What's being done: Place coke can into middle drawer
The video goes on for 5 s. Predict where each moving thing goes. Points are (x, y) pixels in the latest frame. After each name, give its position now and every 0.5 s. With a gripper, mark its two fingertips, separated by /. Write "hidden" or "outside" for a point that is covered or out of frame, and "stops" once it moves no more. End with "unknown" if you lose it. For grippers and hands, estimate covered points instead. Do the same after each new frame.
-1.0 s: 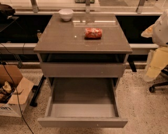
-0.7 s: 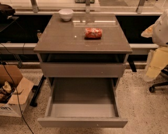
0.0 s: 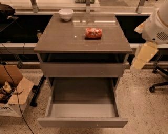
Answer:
red coke can: (93, 33) (93, 33) (93, 33) (93, 33) (93, 33) (93, 33) (93, 33) (93, 33) (93, 33) (92, 35) (97, 35)
robot gripper: (134, 70)/(136, 30) (122, 61)/(126, 25) (115, 55)/(121, 23) (110, 51)/(116, 22) (102, 48)/(109, 19) (94, 43)/(103, 18) (90, 41)/(99, 20) (87, 41)/(95, 22) (84, 41)/(92, 24) (85, 39)/(88, 29) (89, 38)/(91, 30)

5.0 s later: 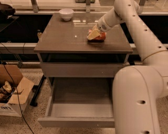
red coke can: (97, 35) (100, 38) (101, 46) (99, 56) (98, 65) (90, 74) (84, 80) (81, 85) (81, 89) (80, 90) (81, 93)
robot gripper: (89, 38)/(91, 30) (93, 41)/(94, 33) (93, 48)/(94, 39) (92, 57)/(93, 48) (90, 67)/(91, 57) (82, 75)/(84, 66) (77, 80)/(79, 72) (75, 84)/(77, 76) (75, 88)/(77, 81) (75, 89)/(76, 82) (76, 92)/(77, 86)

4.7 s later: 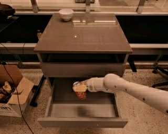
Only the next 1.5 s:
red coke can: (80, 91) (82, 95) (84, 99) (86, 102)
robot gripper: (74, 89)/(76, 82) (76, 94)/(78, 87) (78, 98)/(80, 92) (80, 101)/(81, 95)

